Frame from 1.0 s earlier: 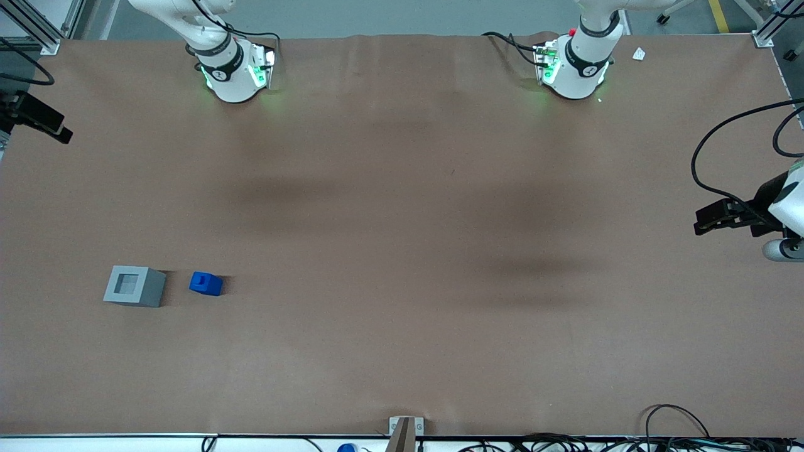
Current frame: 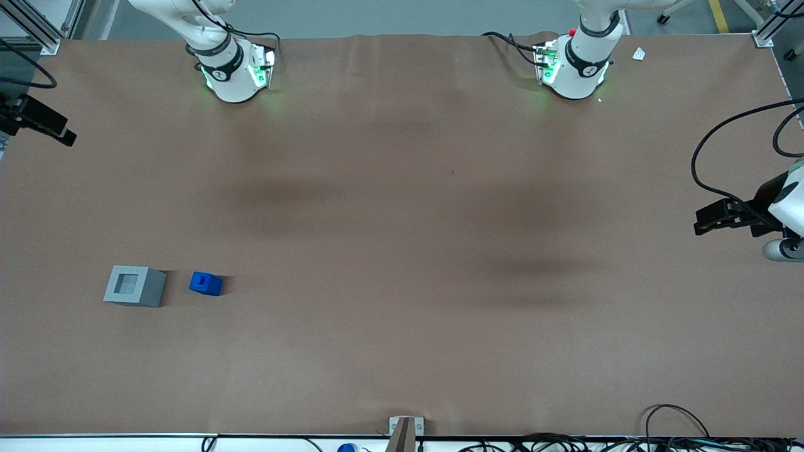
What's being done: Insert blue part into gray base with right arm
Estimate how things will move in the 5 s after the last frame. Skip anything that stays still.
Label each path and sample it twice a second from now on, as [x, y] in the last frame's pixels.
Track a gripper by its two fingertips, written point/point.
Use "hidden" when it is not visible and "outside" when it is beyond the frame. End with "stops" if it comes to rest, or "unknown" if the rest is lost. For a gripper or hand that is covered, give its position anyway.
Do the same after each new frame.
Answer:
blue part: [206, 284] [206, 284] [206, 284] [206, 284] [206, 284] [206, 284] [198, 279] [184, 272] [121, 260] [118, 271] [115, 276]
gripper: [22, 132]/[73, 142] [79, 187]/[122, 195] [143, 238]/[180, 244] [168, 264]/[201, 271] [179, 274]/[211, 280] [187, 277]/[213, 282] [192, 278]/[209, 281] [171, 266]/[190, 269] [103, 252]/[125, 253] [101, 266]/[121, 266] [97, 269]/[116, 270]

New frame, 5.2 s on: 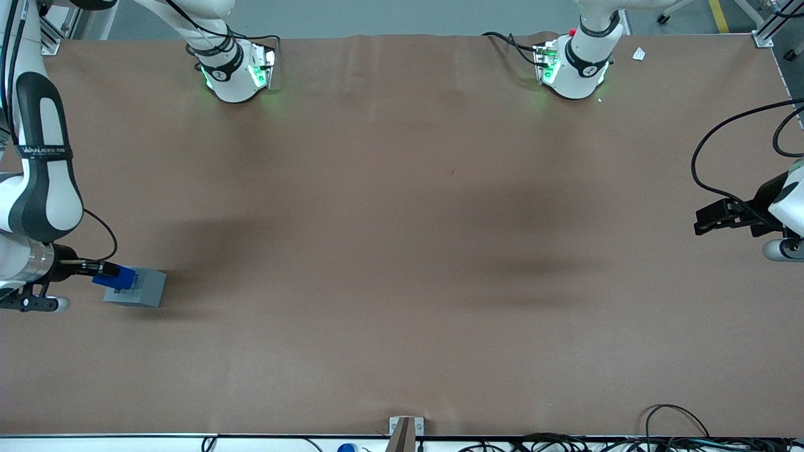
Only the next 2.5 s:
gripper: [97, 271]/[116, 272] [101, 273]/[120, 275] [101, 274]/[120, 276] [103, 275]/[123, 277] [85, 273]/[121, 274] [41, 211]/[85, 217]

